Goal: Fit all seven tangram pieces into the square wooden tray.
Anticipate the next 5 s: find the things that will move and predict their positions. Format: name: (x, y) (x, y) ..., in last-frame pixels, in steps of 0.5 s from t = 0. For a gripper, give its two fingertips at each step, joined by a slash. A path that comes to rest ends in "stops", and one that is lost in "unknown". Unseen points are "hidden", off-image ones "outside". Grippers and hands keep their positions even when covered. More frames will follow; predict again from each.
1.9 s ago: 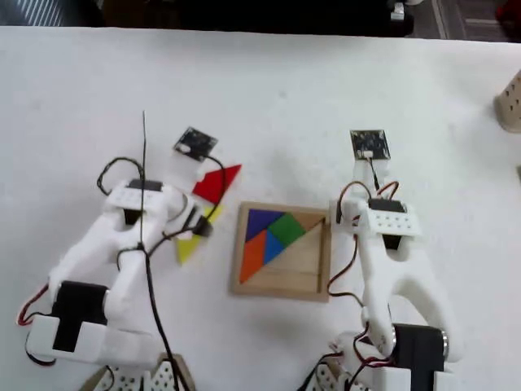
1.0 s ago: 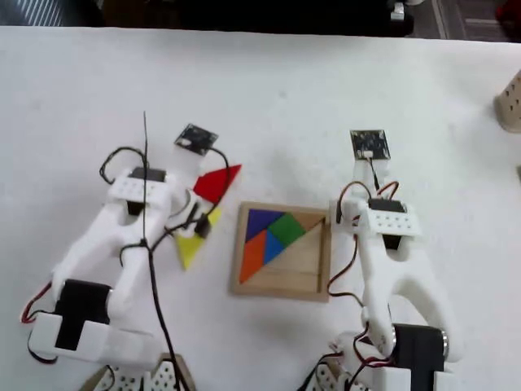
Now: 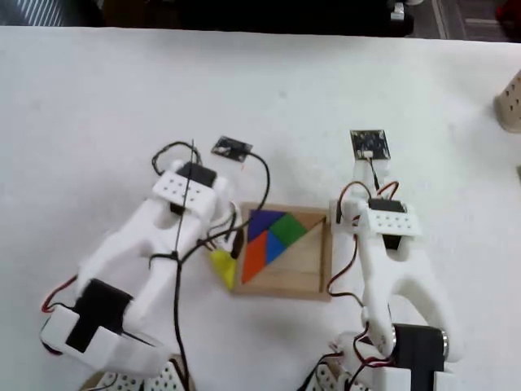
yellow triangle: (226, 256) (241, 260) (253, 261) (259, 262) (260, 262) (260, 262) (260, 262) (260, 262) (260, 262) (263, 263) (271, 266)
square wooden tray: (284, 251) (296, 250) (306, 250) (308, 250) (308, 250) (308, 250) (308, 250) (308, 250) (307, 250) (309, 250) (318, 247)
left gripper: (234, 257)/(212, 245) (250, 261)/(227, 249) (267, 261)/(244, 251) (286, 270)/(263, 257) (290, 272)/(267, 259) (282, 251)/(259, 238) (190, 212)/(160, 213) (142, 196)/(116, 204) (127, 198)/(106, 203) stops
right gripper: (332, 225)/(342, 226) (333, 225)/(342, 226) (333, 225)/(343, 226) (333, 225)/(343, 226) (333, 225)/(343, 226) (333, 225)/(343, 226) (325, 231)/(335, 231) (290, 247)/(302, 243) (261, 268)/(279, 257) (250, 277)/(273, 262) (257, 275)/(278, 262)

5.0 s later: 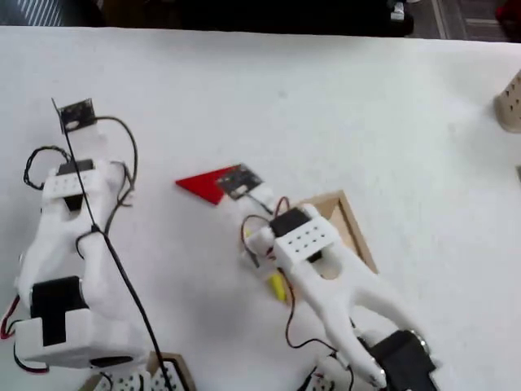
yellow triangle: (271, 266) (299, 237) (318, 286) (322, 292) (326, 297) (324, 294) (318, 284) (318, 282) (319, 280) (320, 277) (323, 274)
right gripper: (257, 275)/(278, 262) (293, 252)/(310, 239) (317, 279)/(328, 266) (318, 272)/(330, 261) (319, 265)/(333, 257) (317, 266)/(330, 260) (313, 273)/(325, 267) (312, 269)/(324, 264) (310, 272)/(323, 268) (307, 297)/(318, 292) (301, 288)/(313, 283)

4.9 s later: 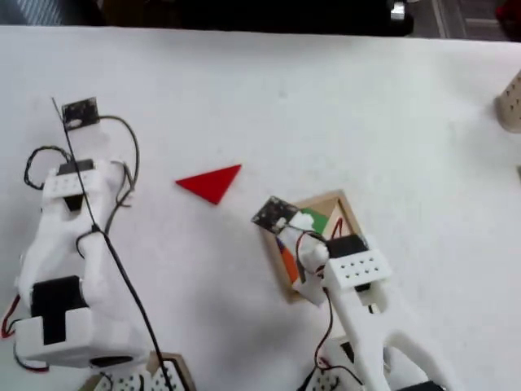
yellow triangle: (322, 275) (325, 271) (325, 271) (325, 271) (325, 271) (325, 271) (325, 271) (302, 275) (289, 278) stops
square wooden tray: (318, 247) (318, 247) (318, 247) (318, 247) (318, 247) (318, 247) (318, 247) (301, 251) (290, 254) stops
left gripper: (126, 195)/(105, 201) (126, 195)/(105, 201) (126, 195)/(105, 201) (126, 195)/(105, 201) (126, 195)/(105, 201) (126, 195)/(105, 201) (126, 195)/(105, 201) (126, 195)/(105, 201) (126, 195)/(105, 201) (148, 190)/(124, 191) (204, 178)/(173, 165)
right gripper: (300, 290)/(312, 285) (309, 278)/(321, 275) (321, 262)/(332, 260) (317, 257)/(328, 256) (315, 260)/(326, 258) (342, 247)/(353, 248) (351, 224)/(361, 226) (337, 249)/(347, 250) (331, 265)/(341, 265) stops

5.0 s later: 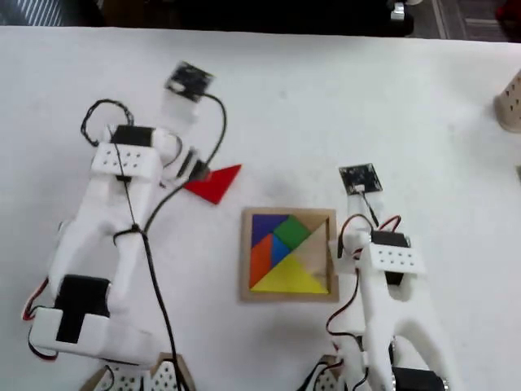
left gripper: (204, 178)/(173, 165) (207, 186)/(181, 167) (211, 195)/(190, 168) (217, 198)/(199, 169) (217, 199)/(203, 169) (207, 202)/(199, 169) (208, 202)/(199, 169) (211, 205)/(202, 170) (211, 203)/(203, 170) (211, 198)/(202, 169) (215, 190)/(202, 167)

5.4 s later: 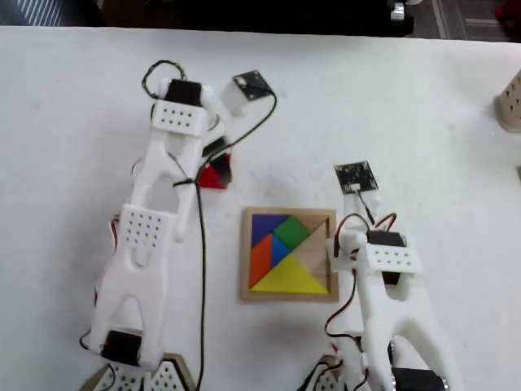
red triangle: (212, 173) (211, 174) (211, 172) (209, 167) (208, 162) (224, 173) (242, 188) (251, 204) (260, 220) (268, 233) (270, 234)
left gripper: (226, 183)/(203, 162) (233, 195)/(202, 165) (229, 192)/(204, 168) (226, 186)/(203, 165) (227, 178)/(202, 161) (247, 189)/(221, 170) (269, 203)/(241, 183) (277, 219)/(249, 199) (285, 234)/(257, 216) (286, 243)/(257, 228) (264, 222)/(221, 218)
right gripper: (331, 265)/(341, 265) (331, 265)/(341, 265) (331, 265)/(341, 265) (331, 265)/(341, 265) (331, 265)/(341, 265) (331, 265)/(341, 265) (334, 263)/(345, 263) (352, 255)/(362, 257) (370, 247)/(380, 250) (382, 240)/(392, 245) (374, 238)/(384, 242)

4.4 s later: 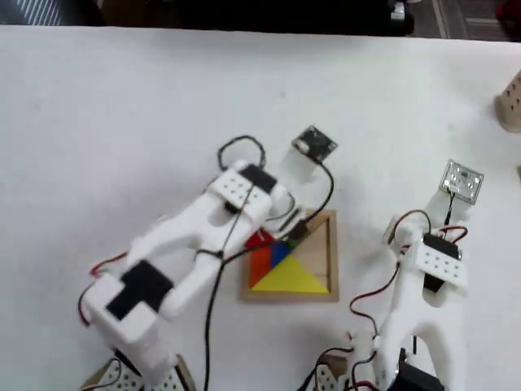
red triangle: (267, 233) (270, 234) (272, 235) (273, 235) (273, 235) (271, 238) (269, 241) (268, 242) (267, 245) stops
left gripper: (291, 247)/(264, 230) (268, 226)/(228, 220) (245, 205)/(192, 210) (122, 211)/(94, 219) (95, 211)/(74, 219) (99, 210)/(78, 218) (103, 209)/(81, 217) stops
right gripper: (384, 240)/(394, 245) (375, 238)/(385, 243) (366, 237)/(377, 240) (340, 228)/(351, 228) (288, 219)/(300, 216) (278, 220)/(290, 216) (281, 222)/(292, 218) (299, 230)/(310, 226) (289, 241)/(301, 236) (285, 250)/(296, 245) (286, 256)/(297, 251)

